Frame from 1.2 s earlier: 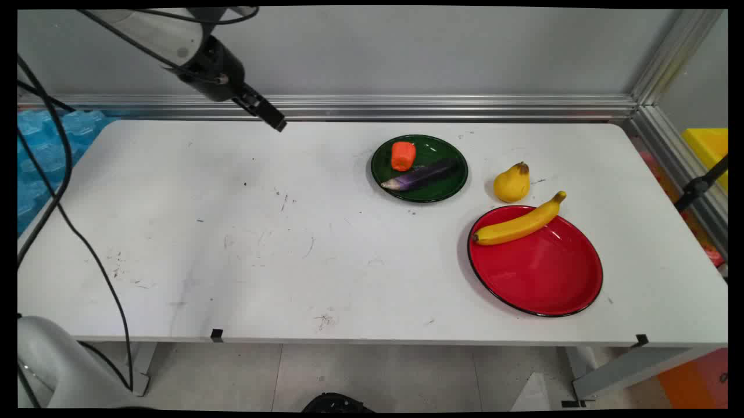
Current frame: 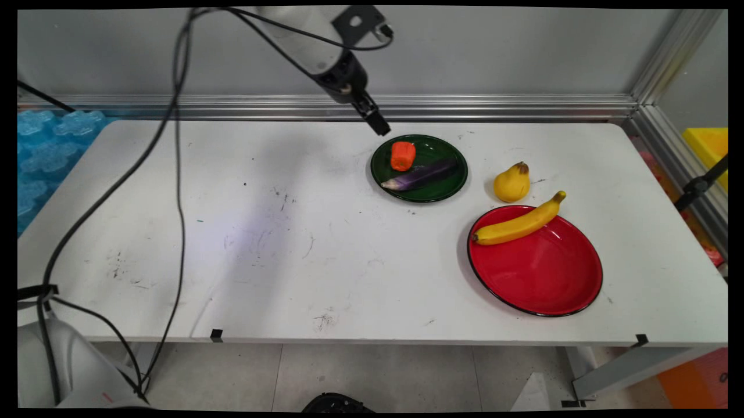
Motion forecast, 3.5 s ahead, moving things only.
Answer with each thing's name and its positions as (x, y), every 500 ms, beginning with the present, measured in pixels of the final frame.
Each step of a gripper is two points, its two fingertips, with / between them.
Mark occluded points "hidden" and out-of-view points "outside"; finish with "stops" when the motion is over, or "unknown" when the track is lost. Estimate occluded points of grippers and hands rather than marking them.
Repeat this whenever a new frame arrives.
orange carrot chunk: (402, 156) (402, 156) (402, 156) (400, 155) (404, 147) (407, 154) (411, 179) (414, 211)
black robot gripper: (385, 134)/(374, 124) (396, 146)/(386, 133) (408, 159)/(398, 142) (409, 163)/(400, 149) (412, 156)/(404, 143) (413, 162)/(407, 148) (416, 189)/(409, 174) (421, 223)/(413, 207)

